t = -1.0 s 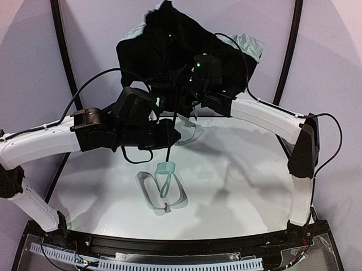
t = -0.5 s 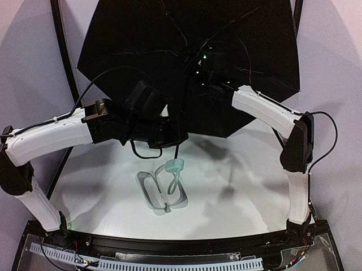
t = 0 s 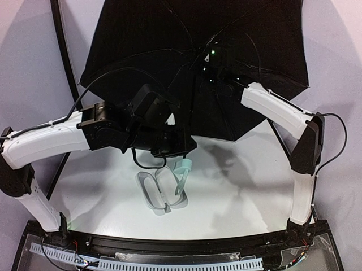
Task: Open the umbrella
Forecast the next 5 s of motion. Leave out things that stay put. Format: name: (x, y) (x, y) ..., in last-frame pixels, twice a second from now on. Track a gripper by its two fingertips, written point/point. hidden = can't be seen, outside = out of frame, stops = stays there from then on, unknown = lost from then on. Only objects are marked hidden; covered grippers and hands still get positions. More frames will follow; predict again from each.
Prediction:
mint and black umbrella: (197, 66) (203, 54) (201, 55) (190, 61) (190, 60) (200, 52) (199, 58) (198, 64) (203, 67) (204, 70) (200, 71)
left gripper: (196, 145)/(187, 138) (210, 126)/(200, 117) (220, 112)/(207, 104) (191, 141)/(181, 136) (177, 157)/(168, 156) (183, 153)/(174, 152) (185, 155)/(177, 154) (187, 157)/(179, 155) (192, 160)/(183, 159) (190, 163)/(182, 162) (187, 166)/(179, 165)
right gripper: (192, 66)/(199, 64) (198, 40)/(205, 38) (200, 36)/(207, 34) (202, 47)/(209, 43) (210, 65)/(217, 59) (221, 81)/(227, 73) (211, 73)/(218, 66) (201, 65)/(208, 60) (199, 63)/(207, 59) (200, 66)/(208, 61) (196, 69)/(204, 65)

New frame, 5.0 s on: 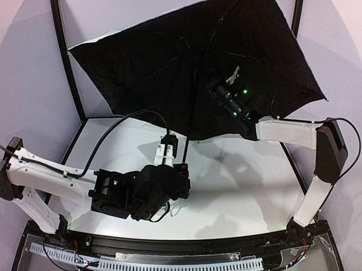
mint and black umbrella: (200, 71) (202, 70) (204, 69) (203, 65) (184, 72) (178, 74) (186, 69) (197, 80) (202, 95) (195, 99) (191, 102)
left gripper: (187, 166)/(179, 165) (188, 165)/(179, 164) (188, 164)/(180, 163) (185, 155)/(176, 152) (182, 159)/(172, 154) (181, 160)/(170, 152) (175, 168)/(166, 166) (187, 179)/(177, 177) (195, 180)/(179, 177) (180, 169)/(166, 168) (149, 164)/(138, 162)
right gripper: (196, 69)/(204, 65) (198, 68)/(206, 64) (200, 67)/(208, 63) (197, 66)/(204, 63) (179, 73)/(187, 70) (174, 76)/(182, 73) (190, 78)/(197, 72) (212, 83)/(220, 74) (217, 108)/(227, 100) (222, 138)/(234, 146) (237, 153)/(249, 163)

